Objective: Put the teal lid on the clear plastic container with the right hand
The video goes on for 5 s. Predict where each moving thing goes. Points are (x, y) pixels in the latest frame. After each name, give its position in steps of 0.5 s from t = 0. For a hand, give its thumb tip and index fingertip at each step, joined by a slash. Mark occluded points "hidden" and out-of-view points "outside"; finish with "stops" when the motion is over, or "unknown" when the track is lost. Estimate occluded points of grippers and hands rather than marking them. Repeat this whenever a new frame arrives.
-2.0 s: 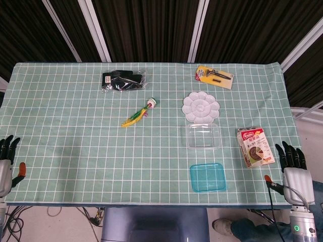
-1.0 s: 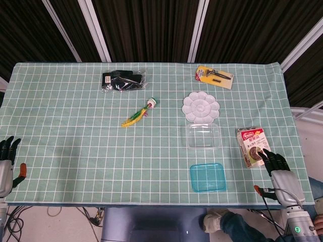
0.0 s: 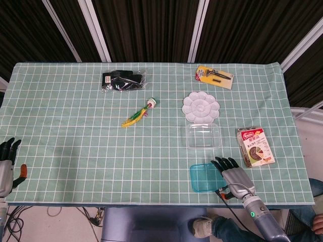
teal plastic lid: (208, 177) (208, 177) (208, 177) (208, 177) (208, 177) (208, 177) (208, 177) (206, 175) (207, 173) (214, 165) (211, 145)
right robot hand: (222, 195)/(211, 161) (215, 195)/(205, 162) (211, 194)/(201, 162) (208, 193)/(198, 161) (209, 193)/(198, 162) (209, 193)/(198, 162) (208, 192)/(197, 161) (207, 191)/(197, 159) (208, 189)/(199, 157) (216, 182)/(205, 148) (213, 162)/(203, 128)

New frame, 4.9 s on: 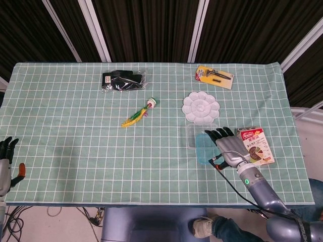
teal plastic lid: (213, 148) (203, 133) (201, 133) (202, 134) (201, 135) (201, 135) (201, 135) (202, 135) stops
right robot hand: (216, 166)/(205, 131) (202, 147)/(194, 116) (200, 147)/(192, 117) (201, 148)/(194, 118) (200, 150)/(192, 120) (200, 150)/(192, 120) (200, 150)/(192, 120) (201, 150)/(193, 120) (202, 150)/(194, 120) stops

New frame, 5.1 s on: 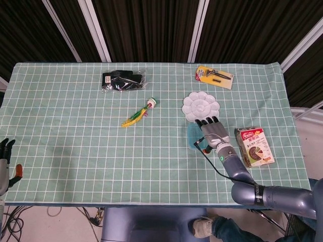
right robot hand: (204, 150)/(196, 120) (204, 150)/(196, 120) (205, 151)/(197, 122) (206, 150)/(199, 122) (208, 140)/(204, 125) (211, 136)/(209, 132) (212, 138)/(211, 135) (216, 146)/(214, 142) (217, 148)/(215, 144) (217, 147)/(215, 143) (215, 137)/(214, 134)

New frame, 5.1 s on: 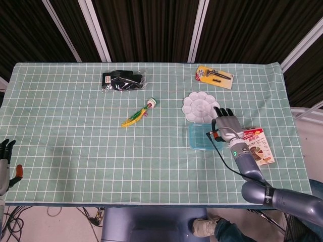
right robot hand: (215, 133)/(213, 130) (213, 131)/(212, 127) (213, 131)/(212, 127) (209, 134)/(208, 130) (199, 143)/(197, 139) (196, 148)/(194, 145) (197, 149)/(195, 146) (196, 149)/(194, 146) (196, 141)/(195, 137) (198, 132)/(197, 128) (196, 129)/(194, 125)

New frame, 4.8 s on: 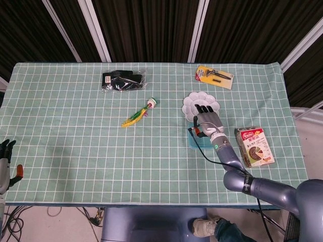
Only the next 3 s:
right robot hand: (196, 130)/(195, 126) (194, 128)/(193, 125) (194, 128)/(192, 124) (193, 128)/(192, 125) (192, 129)/(191, 125) (205, 123)/(203, 96) (241, 152)/(240, 120)

